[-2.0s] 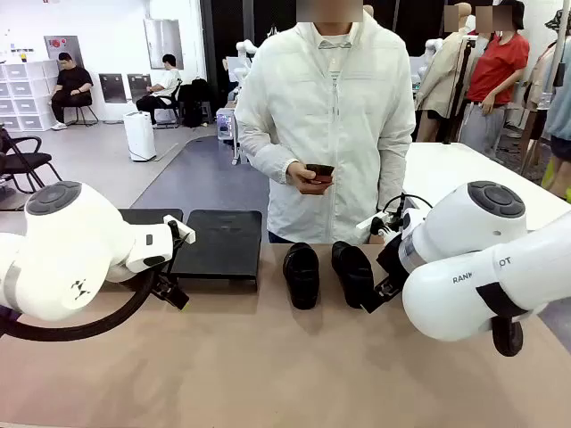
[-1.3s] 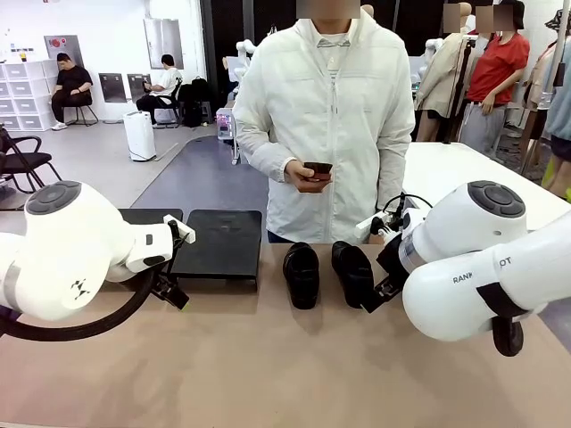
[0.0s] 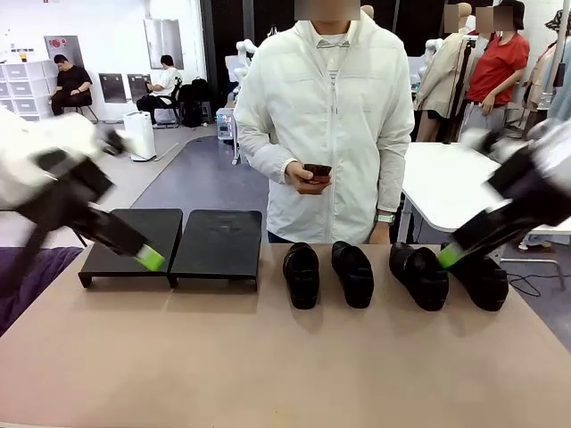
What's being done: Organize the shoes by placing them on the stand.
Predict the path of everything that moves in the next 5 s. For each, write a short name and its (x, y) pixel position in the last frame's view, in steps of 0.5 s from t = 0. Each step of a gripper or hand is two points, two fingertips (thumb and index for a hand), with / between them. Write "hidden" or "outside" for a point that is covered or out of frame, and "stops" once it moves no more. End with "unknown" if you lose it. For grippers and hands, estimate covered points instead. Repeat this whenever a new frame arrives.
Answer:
black leather shoe: (420, 276) (420, 276) (420, 276) (420, 276) (420, 276) (412, 254) (374, 218) (338, 191) stops
red-brown shoe brush: (317, 173) (318, 173) (319, 174) (319, 175) (318, 178) (316, 179) (306, 177) (300, 173) (310, 170) (311, 167) (298, 165)
hand on the left: (312, 176)/(330, 183) (313, 176)/(331, 183) (314, 176)/(332, 183) (314, 178)/(332, 185) (312, 181)/(330, 188) (309, 182)/(328, 189) (298, 179)/(318, 185) (295, 174)/(314, 177) (310, 167)/(326, 166) (313, 164)/(327, 161) (296, 165)/(312, 168)
hand on the right: (368, 250)/(376, 262) (367, 235)/(370, 249) (366, 221)/(365, 237) (381, 225)/(384, 243) (422, 258)/(440, 279) (426, 244)/(444, 268) (389, 207)/(401, 232) (353, 179)/(361, 205) stops
robot's left gripper: (158, 265)/(129, 252) outside (11, 237)/outside stops
robot's right gripper: (474, 255)/(440, 261) outside outside outside (549, 214)/(505, 208) outside/(528, 193) outside (540, 225)/(500, 213) (466, 196)/(428, 187) outside (510, 224)/(471, 220)

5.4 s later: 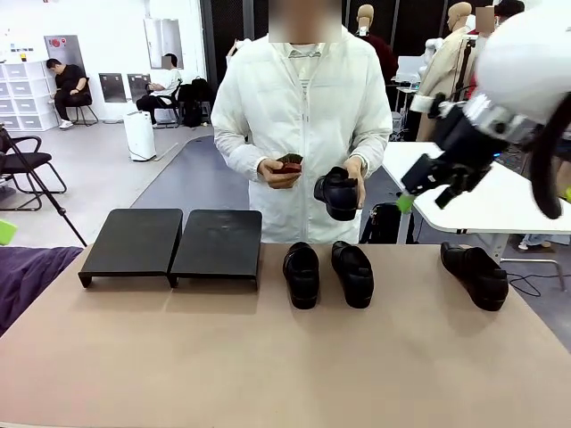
black leather shoe: (338, 193) (341, 190) (371, 198) (396, 238) (420, 277) stops
red-brown shoe brush: (288, 164) (293, 163) (300, 165) (308, 166) (317, 168) (315, 166) (309, 165) (301, 163) stops
hand on the left: (282, 166)/(301, 173) (288, 165)/(305, 172) (295, 166)/(311, 174) (304, 167)/(319, 176) (312, 168)/(327, 178) (312, 167)/(326, 176) (306, 166)/(320, 175) (297, 163)/(311, 173) (296, 162)/(310, 172) (293, 160)/(307, 171) (298, 164)/(310, 175)
hand on the right: (353, 181)/(360, 207) (355, 177)/(363, 205) (388, 186)/(397, 215) (414, 229)/(423, 254) (439, 272)/(450, 293) (410, 228)/(430, 245) (359, 243)/(368, 255) (354, 247)/(363, 259) (356, 247)/(365, 259) stops
robot's right gripper: (435, 208)/(400, 207) outside/(539, 224) (568, 236)/(524, 231) outside outside outside (495, 209)/(453, 201) (350, 228)/(306, 227) (350, 226)/(306, 225) (326, 245)/(290, 242) (333, 248)/(297, 246)

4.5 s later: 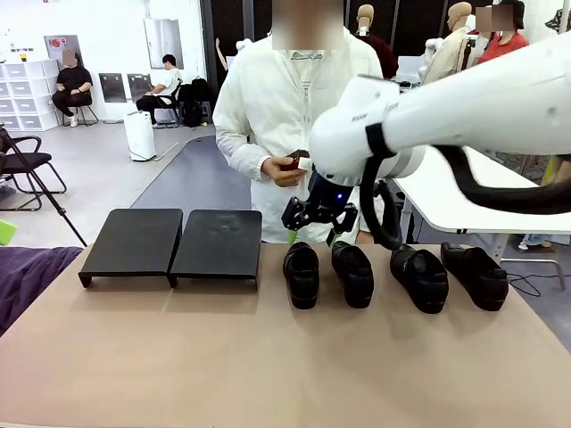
black leather shoe: (302, 275) (302, 275) (302, 275) (302, 275) (301, 274) (301, 273) (329, 289) (351, 311) (308, 328) (233, 347) (224, 347)
red-brown shoe brush: (296, 160) (299, 163) (313, 165) hidden hidden hidden (331, 163) (331, 164) hidden hidden (327, 165)
hand on the left: (293, 160)/(307, 171) (298, 164)/(310, 175) (311, 165)/(324, 175) (318, 166)/(333, 176) (319, 166)/(335, 176) (319, 167)/(335, 176) (325, 165)/(340, 175) stops
hand on the right: (357, 249)/(365, 259) (359, 250)/(367, 260) (370, 250)/(378, 261) (376, 250)/(383, 261) (378, 246)/(385, 257) (384, 234)/(388, 247) (423, 220)/(423, 230) (476, 230)/(485, 240) (495, 248)/(512, 264) (493, 259)/(511, 284) (490, 258)/(506, 283)
robot's right gripper: (326, 245)/(290, 242) (333, 248)/(297, 246) (331, 269)/(297, 266) (323, 275)/(295, 272) (316, 278)/(305, 277) (312, 276)/(311, 276) (345, 268)/(343, 268) (379, 315)/(377, 315) (354, 320)/(352, 320) (254, 345)/(252, 344) (242, 352)/(240, 352)

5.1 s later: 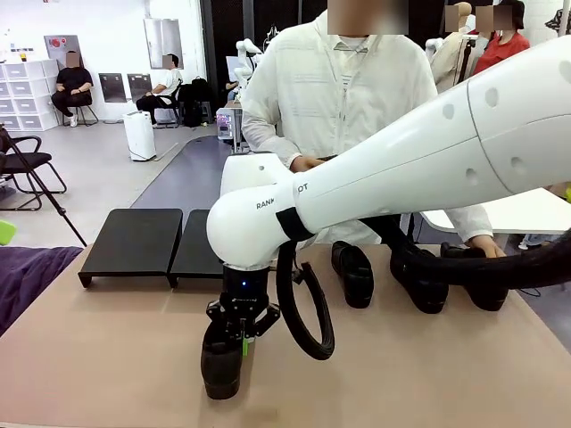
black leather shoe: (476, 276) (476, 275) (474, 256) (446, 220) (402, 195) (376, 190) (349, 186) (339, 186) (342, 186) (351, 183) (356, 179)
red-brown shoe brush: (327, 165) (327, 167) (326, 167) hidden (313, 165) (304, 163) (295, 161) (293, 161) (298, 161) (313, 151) (334, 150)
hand on the left: (325, 164)/(339, 175) (325, 165)/(339, 176) (324, 165)/(338, 176) (320, 165)/(334, 176) (313, 164)/(325, 175) (303, 162)/(316, 173) (293, 161)/(308, 170) (290, 160)/(305, 170) (294, 160)/(310, 170) (309, 145)/(324, 161) (334, 147)/(348, 148)
hand on the right: (490, 259)/(506, 284) (491, 259)/(509, 284) (493, 239)/(512, 265) (466, 204)/(483, 230) (419, 181)/(431, 204) (393, 177)/(401, 201) (366, 174)/(371, 197) (356, 174)/(360, 196) (359, 174)/(363, 197) (369, 170)/(372, 192) (374, 165)/(378, 187)
robot's left gripper: (10, 237)/outside (10, 237)/outside (10, 237)/outside (10, 237)/outside (10, 237)/outside (10, 237)/outside (10, 236)/outside (10, 236)/outside (10, 236)/outside (10, 236)/outside (185, 271)/(148, 259)
robot's right gripper: (242, 353)/(240, 353) (249, 354)/(237, 354) (264, 342)/(229, 340) (339, 317)/(277, 318) (370, 320)/(307, 321) (384, 311)/(325, 308) (474, 296)/(416, 276) outside outside outside outside

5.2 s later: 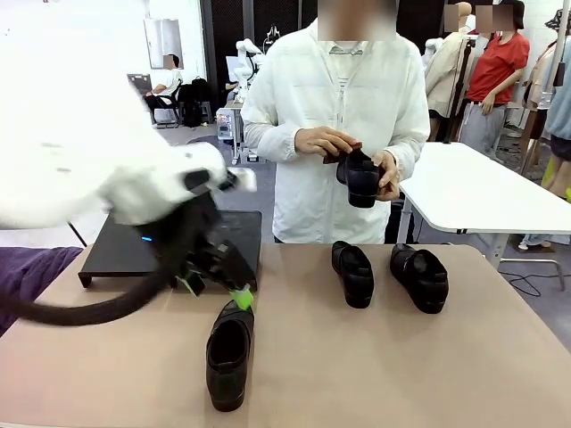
black leather shoe: (229, 355) (229, 355) (229, 355) (229, 355) (229, 355) (229, 355) (229, 355) (228, 354) (181, 344) (79, 321) (47, 309)
hand on the right: (376, 163)/(380, 185) (385, 162)/(394, 187) (385, 161)/(394, 186) (380, 158)/(389, 183) (380, 158)/(392, 184) (381, 160)/(394, 185) (382, 160)/(394, 185) (381, 158)/(392, 183) (380, 155)/(391, 180) stops
robot's left gripper: (246, 303)/(204, 291) (259, 302)/(217, 290) (274, 306)/(226, 302) (282, 329)/(233, 333) (271, 344)/(226, 345) (275, 349)/(233, 350) (265, 353)/(241, 355) (248, 357)/(247, 357) (226, 343)/(225, 343) (78, 328)/(75, 328) (56, 314)/(53, 313)

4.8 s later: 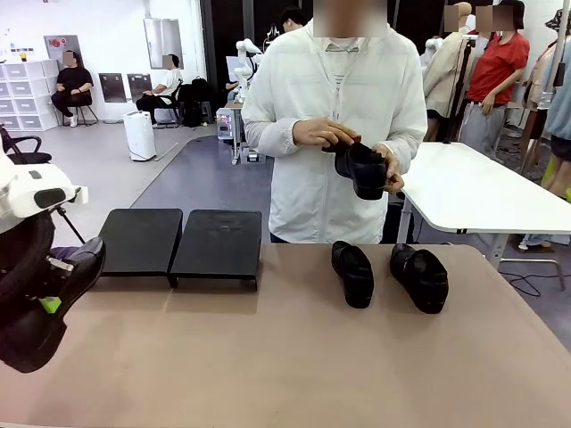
black leather shoe: (46, 306) (47, 313) (64, 286) (86, 250) (104, 222) (110, 226) (112, 235) stops
robot's left gripper: (53, 308)/(51, 308) (57, 318)/(55, 318) (52, 241)/(50, 241) (96, 213)/(95, 213) (113, 224)/(112, 224) (117, 224)/(116, 224) (121, 225)/(105, 222) (123, 214)/(86, 207) (74, 222)/(46, 218) (29, 260)/(17, 263) (42, 263)/(26, 262)

